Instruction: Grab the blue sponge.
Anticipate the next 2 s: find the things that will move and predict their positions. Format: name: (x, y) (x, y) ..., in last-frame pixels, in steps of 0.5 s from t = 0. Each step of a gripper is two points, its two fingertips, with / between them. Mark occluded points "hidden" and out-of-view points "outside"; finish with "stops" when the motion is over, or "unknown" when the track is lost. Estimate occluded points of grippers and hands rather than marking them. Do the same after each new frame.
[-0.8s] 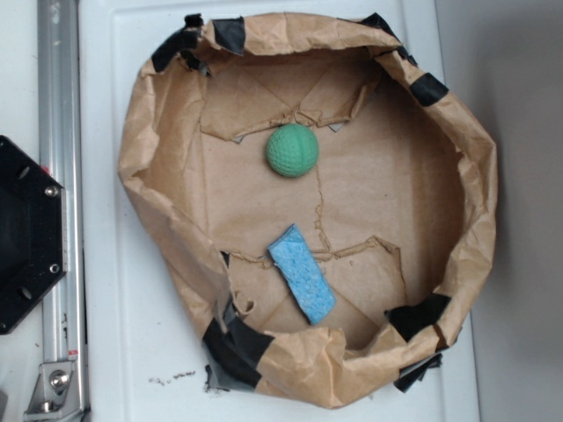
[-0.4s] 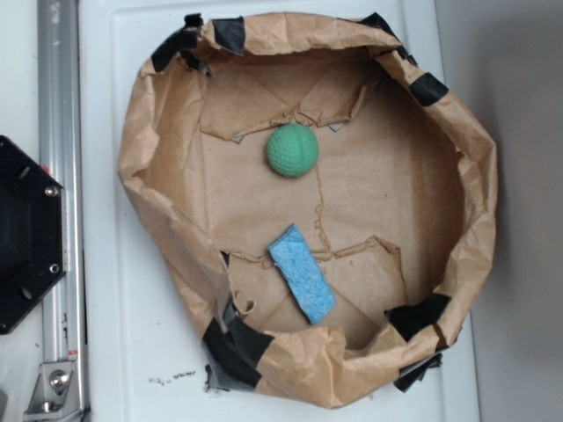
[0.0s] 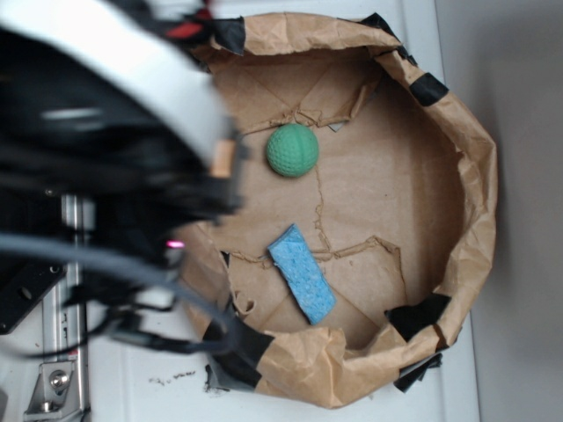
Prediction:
blue sponge: (302, 273) (302, 273) (302, 273) (307, 273) (324, 273)
black robot gripper: (195, 145)/(128, 185) (300, 171)/(229, 208) (351, 210)/(286, 240) (331, 258)/(285, 278) (340, 263)/(306, 279)

